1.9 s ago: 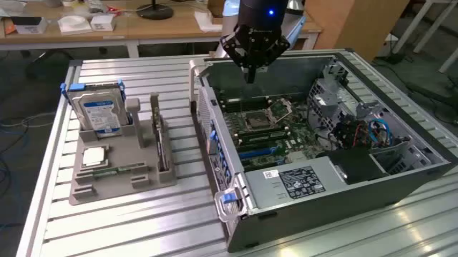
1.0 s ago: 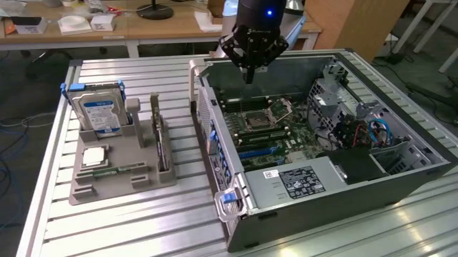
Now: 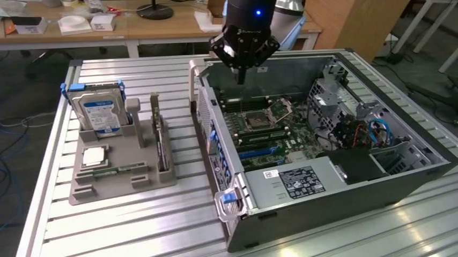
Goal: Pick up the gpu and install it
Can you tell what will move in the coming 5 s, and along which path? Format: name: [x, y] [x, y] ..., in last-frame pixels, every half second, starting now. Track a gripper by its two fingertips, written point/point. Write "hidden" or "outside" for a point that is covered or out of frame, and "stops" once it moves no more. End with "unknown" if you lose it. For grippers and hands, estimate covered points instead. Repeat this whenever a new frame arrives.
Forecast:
gripper: [238, 83]/[238, 83] [234, 83]/[234, 83] [229, 84]/[229, 84] [223, 84]/[223, 84] [217, 85]/[216, 85] [210, 86]/[210, 86] [203, 86]/[203, 86] [194, 87]/[194, 87] [185, 88]/[185, 88] [176, 89]/[176, 89] [167, 90]/[167, 90]

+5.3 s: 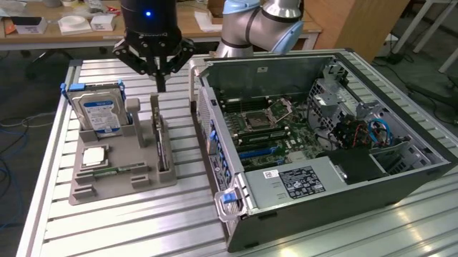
gripper: [161, 91]/[161, 91] [152, 92]/[152, 92] [146, 93]/[146, 93] [146, 93]/[146, 93] [146, 93]/[146, 93] [147, 93]/[144, 93] [154, 92]/[137, 93] [157, 91]/[133, 93] [157, 92]/[133, 95] [157, 96]/[133, 99] [157, 99]/[133, 103]

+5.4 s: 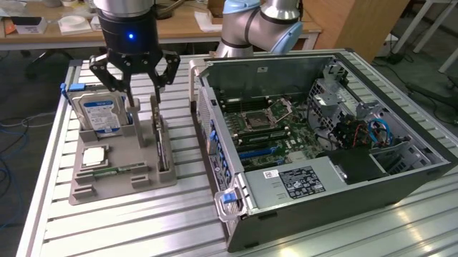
gripper: [157, 102]/[134, 106] [158, 107]/[135, 111] [161, 112]/[138, 115] [162, 115]/[140, 119] [163, 118]/[140, 121] [165, 120]/[142, 123] [166, 124]/[143, 127] [166, 128]/[144, 131] [167, 131]/[145, 134] stops

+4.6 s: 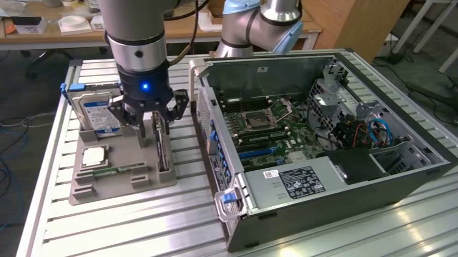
gripper: [167, 133]/[146, 136] [167, 133]/[146, 136] [167, 136]/[147, 138] [168, 138]/[147, 141] [168, 140]/[148, 143] [169, 141]/[149, 143] [169, 141]/[149, 144] [169, 141]/[149, 144] [169, 141]/[149, 144] [167, 141]/[150, 144] [163, 142]/[155, 144]

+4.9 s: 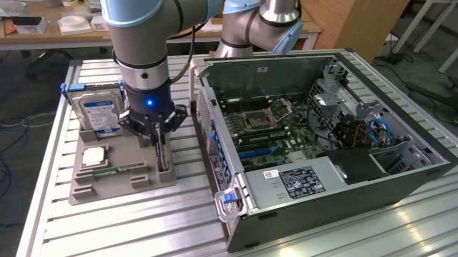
graphics card: [159, 138] [159, 138] [159, 138] [159, 138] [158, 136] [158, 133] [158, 130] [157, 127] [157, 123] [156, 119] [156, 114]
gripper: [164, 142]/[154, 144] [163, 143]/[155, 144] [163, 143]/[155, 144] [163, 142]/[155, 143] [162, 140]/[155, 141] [162, 137]/[154, 138] [162, 133]/[154, 134] [161, 130]/[153, 131] [161, 127]/[153, 128] [161, 122]/[152, 123] [160, 117]/[151, 118]

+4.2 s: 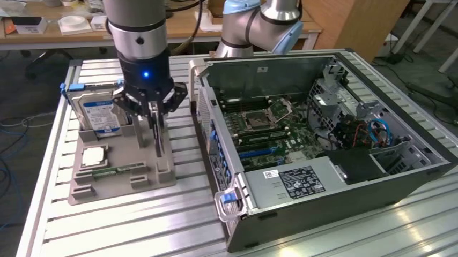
graphics card: [157, 122] [156, 117] [155, 113] [155, 108] [154, 102] [153, 96] [152, 90] [151, 84] [150, 79] [149, 74] [148, 69]
gripper: [161, 125]/[153, 126] [160, 120]/[152, 121] [160, 115]/[151, 116] [159, 109]/[150, 110] [158, 103]/[149, 103] [157, 96]/[148, 96] [156, 89]/[147, 90] [156, 84]/[146, 85] [155, 79]/[145, 79] [154, 73]/[144, 74] [154, 70]/[144, 70]

